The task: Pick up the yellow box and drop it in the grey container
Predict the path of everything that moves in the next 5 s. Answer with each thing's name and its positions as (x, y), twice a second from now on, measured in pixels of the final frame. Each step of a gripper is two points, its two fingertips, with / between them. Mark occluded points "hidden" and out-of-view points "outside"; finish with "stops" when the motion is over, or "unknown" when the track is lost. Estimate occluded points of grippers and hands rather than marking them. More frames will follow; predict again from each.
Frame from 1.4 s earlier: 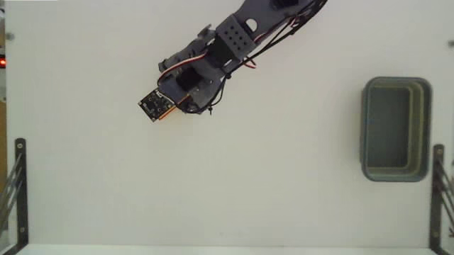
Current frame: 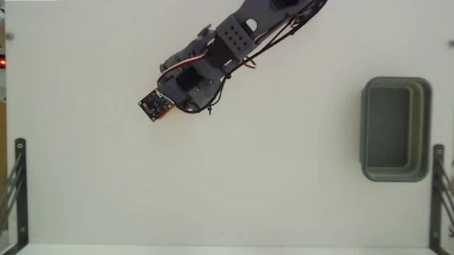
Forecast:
gripper: (176, 103)/(192, 92) (176, 103)/(190, 93) (176, 103)/(188, 95) (176, 103)/(186, 96) (176, 103)/(185, 96) (176, 103)/(185, 97) (176, 103)/(184, 97) (176, 103)/(184, 97) (178, 101)/(186, 95) (173, 102)/(182, 96) (168, 104)/(177, 98)

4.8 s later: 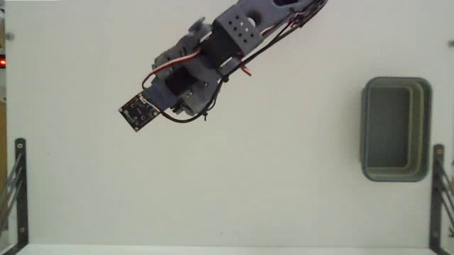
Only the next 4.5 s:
yellow box: hidden hidden hidden hidden (242, 162) (308, 172) (367, 167) (403, 151) (406, 148) (411, 144)
gripper: (169, 104)/(178, 98) (165, 105)/(175, 98) (167, 107)/(177, 100) (197, 134)/(205, 125) (252, 166)/(256, 155) (320, 179)/(319, 167) (387, 165)/(381, 154) (422, 147)/(414, 137) (428, 144)/(419, 134) (430, 141)/(385, 87)

